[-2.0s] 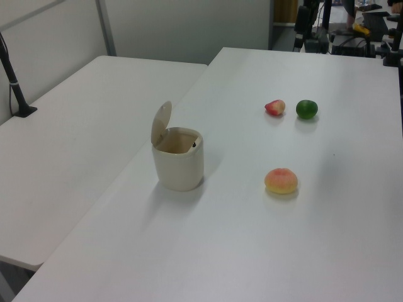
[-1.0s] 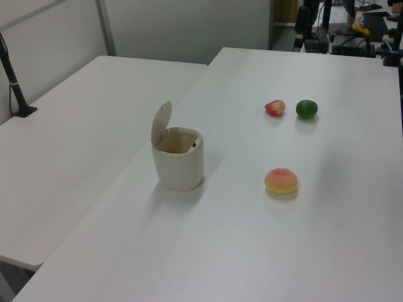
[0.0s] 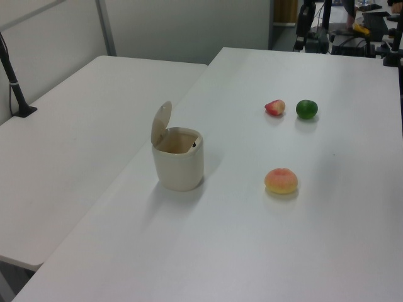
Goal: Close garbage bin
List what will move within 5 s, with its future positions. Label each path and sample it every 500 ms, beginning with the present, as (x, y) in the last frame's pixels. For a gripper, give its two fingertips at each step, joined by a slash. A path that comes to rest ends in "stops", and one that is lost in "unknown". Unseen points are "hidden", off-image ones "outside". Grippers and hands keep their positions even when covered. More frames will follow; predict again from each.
gripper: (301, 45)/(298, 50) (299, 49)/(299, 49) (282, 51)/(282, 51) (243, 47)/(243, 47) (210, 53)/(210, 53) (188, 64)/(187, 64) (172, 77)/(172, 77) (168, 90)/(168, 90) (168, 96)/(168, 96) stops

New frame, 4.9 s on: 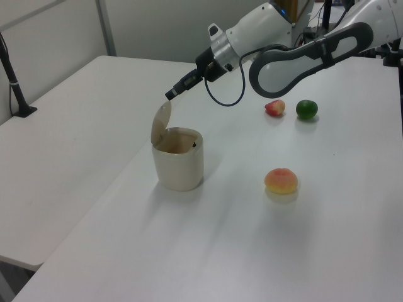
gripper: (168, 97)/(168, 97) (165, 94)/(164, 94) (163, 103)/(163, 103) (164, 107)/(164, 107) (170, 115)/(170, 115) (179, 125)/(179, 125) (187, 130)/(187, 130) (190, 134)/(190, 134) stops

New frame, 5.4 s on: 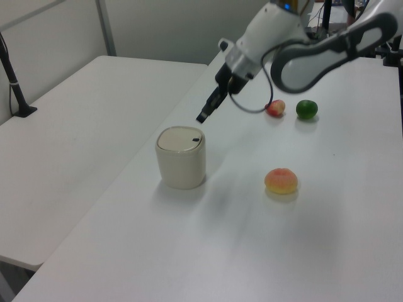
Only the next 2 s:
gripper: (200, 120)/(199, 121) (240, 95)/(237, 98) (293, 64)/(284, 75) (317, 42)/(306, 52) (306, 44)/(296, 54)

